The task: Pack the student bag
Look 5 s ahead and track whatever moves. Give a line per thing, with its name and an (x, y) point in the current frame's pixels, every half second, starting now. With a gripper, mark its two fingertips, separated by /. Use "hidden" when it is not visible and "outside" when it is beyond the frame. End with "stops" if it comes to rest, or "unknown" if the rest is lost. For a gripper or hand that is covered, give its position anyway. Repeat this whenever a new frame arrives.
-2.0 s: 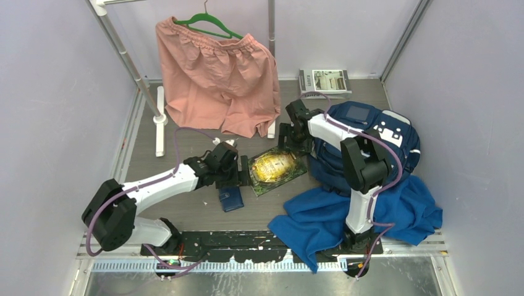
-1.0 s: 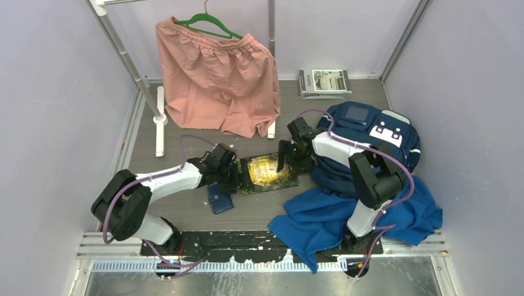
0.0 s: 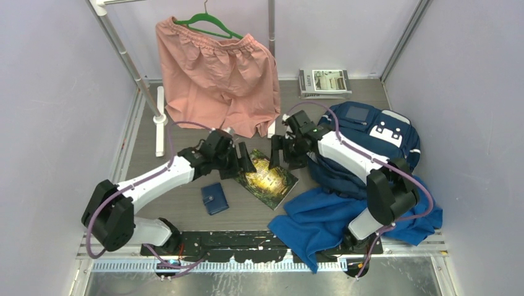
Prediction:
green and yellow book: (267, 179) (265, 179) (255, 178) (255, 178) (257, 178) (258, 180) (256, 180) (257, 179) (258, 177) (259, 176) (263, 171)
robot's left gripper: (240, 175)/(255, 170) (241, 193)/(257, 186) (240, 162)/(253, 154) (229, 163)/(245, 157) (223, 200)/(240, 195) (231, 194)/(249, 189) (230, 173)/(247, 169) (238, 175)/(254, 170) (242, 174)/(256, 169) (243, 175)/(257, 169) (231, 171)/(248, 164)
robot's right gripper: (270, 169)/(288, 169) (275, 172)/(292, 175) (251, 202)/(268, 200) (271, 172)/(290, 172) (266, 156)/(284, 158) (274, 164)/(293, 167) (278, 163)/(295, 174) (271, 178)/(275, 183) (268, 172)/(271, 175) (264, 172)/(265, 173) (268, 167)/(269, 168)

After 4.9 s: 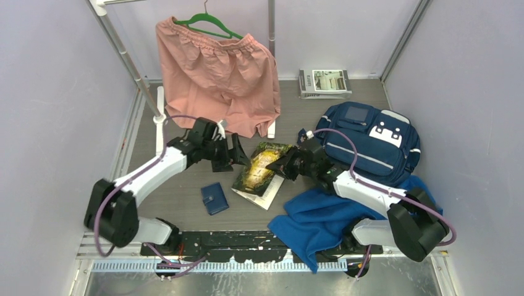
green and yellow book: (264, 172) (261, 166) (257, 160) (253, 161) (248, 168) (251, 166) (261, 153) (258, 157) (245, 159) stops
navy backpack: (363, 148) (363, 148) (363, 148) (363, 148) (363, 148) (363, 148) (363, 149) (363, 150) (337, 149) (331, 150) (331, 150)
robot's left gripper: (234, 170)/(250, 164) (227, 189)/(241, 178) (233, 179)/(242, 168) (233, 174)/(238, 168) (231, 175)/(235, 171) (232, 174)/(234, 172) (242, 154)/(243, 152) (239, 160)/(241, 158) (229, 160)/(230, 159) stops
robot's right gripper: (268, 167)/(269, 168) (267, 163)/(268, 164) (262, 157)/(262, 158) (261, 157)/(261, 160) (265, 166)/(271, 180) (283, 152)/(300, 158) (321, 155)/(342, 151) (324, 172)/(326, 171) (284, 155)/(287, 155) (281, 153)/(300, 149) (290, 172)/(306, 166)

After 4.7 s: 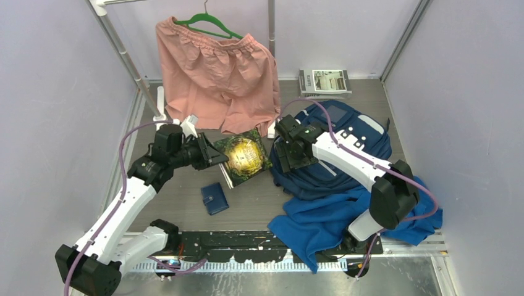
green and yellow book: (242, 158) (245, 157) (251, 157) (274, 162) (296, 160) (313, 159) hidden hidden hidden hidden hidden
robot's left gripper: (226, 159)/(228, 158) (225, 158)/(228, 157) (230, 156)/(232, 155) (254, 164)/(255, 162) (279, 159)/(280, 157) (313, 154)/(314, 153) (296, 169)/(308, 159) (262, 182)/(279, 178) (242, 170)/(263, 172) (234, 166)/(256, 166) (230, 162)/(251, 161)
robot's right gripper: (288, 171)/(306, 165) (295, 169)/(300, 168) (306, 153)/(306, 153) (314, 144)/(314, 144) (313, 144)/(313, 144) (313, 144)/(313, 144) (309, 142)/(323, 143) (312, 119)/(330, 124) (310, 90)/(318, 100) (314, 83)/(318, 94) (336, 99)/(341, 114)

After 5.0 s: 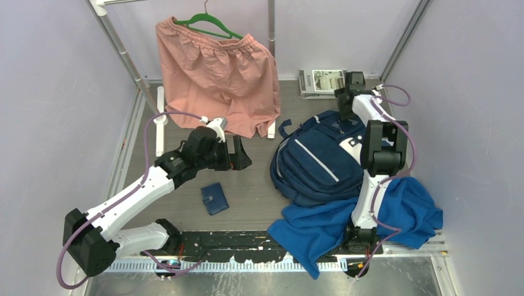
navy backpack: (330, 156) (331, 149) (332, 146) (339, 150) stops
grey ianra book: (324, 83) (324, 83) (324, 83) (324, 83) (324, 83) (324, 83) (324, 83) (325, 85) (326, 87) (323, 91) (310, 115)
robot's left gripper: (230, 162)/(251, 161) (232, 162)/(253, 162) (232, 161)/(253, 160) (234, 161)/(255, 160) (234, 161)/(255, 160) (235, 160)/(256, 159) (234, 160)/(255, 159) (234, 160)/(255, 158) (234, 160)/(255, 158) (233, 157)/(254, 155) (226, 153)/(244, 146)
robot's right gripper: (338, 99)/(342, 115) (335, 87)/(339, 105) (336, 85)/(340, 103) (349, 91)/(355, 109) (329, 73)/(335, 91) (322, 88)/(325, 106) (322, 86)/(322, 101) (324, 93)/(324, 94) (327, 102)/(327, 102) (331, 89)/(331, 89) (329, 113)/(329, 113)

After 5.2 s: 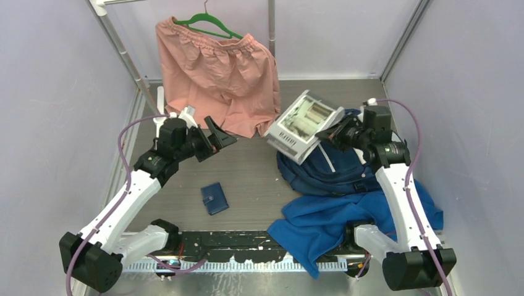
grey ianra book: (305, 126) (256, 169) (246, 171) (246, 171) (246, 171) (248, 172) (247, 172) (241, 171) (232, 169) (229, 163) (227, 155)
robot's left gripper: (219, 149)/(235, 139) (208, 155)/(224, 143) (205, 170)/(223, 157) (215, 174)/(229, 164) (226, 167)/(226, 167) (212, 164)/(214, 163) (209, 156)/(219, 149) (187, 164)/(200, 154) (193, 160)/(206, 149) (197, 149)/(209, 140) (200, 174)/(211, 166)
robot's right gripper: (316, 136)/(316, 136) (272, 171)/(272, 171) (260, 159)/(275, 160) (262, 177)/(276, 179) (265, 172)/(280, 175) (256, 187)/(272, 183) (258, 156)/(278, 157) (221, 150)/(239, 145) (251, 165)/(272, 158) (258, 191)/(277, 182) (257, 153)/(277, 148)

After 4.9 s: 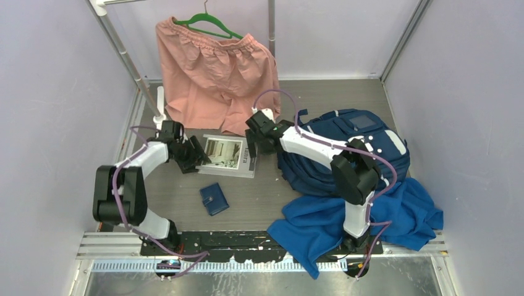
grey ianra book: (227, 155) (227, 155) (227, 155) (221, 154) (226, 156) (245, 148) (237, 160) (232, 157) (227, 152) stops
robot's left gripper: (199, 170)/(210, 161) (198, 165)/(210, 156) (202, 158)/(213, 148) (205, 157)/(215, 148) (201, 159)/(212, 149) (192, 163)/(207, 150) (203, 168)/(215, 154) (214, 162)/(216, 155) (210, 152)/(211, 149) stops
robot's right gripper: (255, 155)/(276, 150) (249, 153)/(269, 152) (244, 158)/(257, 162) (244, 157)/(245, 157) (248, 158)/(250, 159) (270, 151)/(272, 151) (267, 157)/(268, 158) (264, 156)/(265, 156) (289, 149)/(304, 152) (286, 165)/(300, 161) (298, 152)/(298, 152)

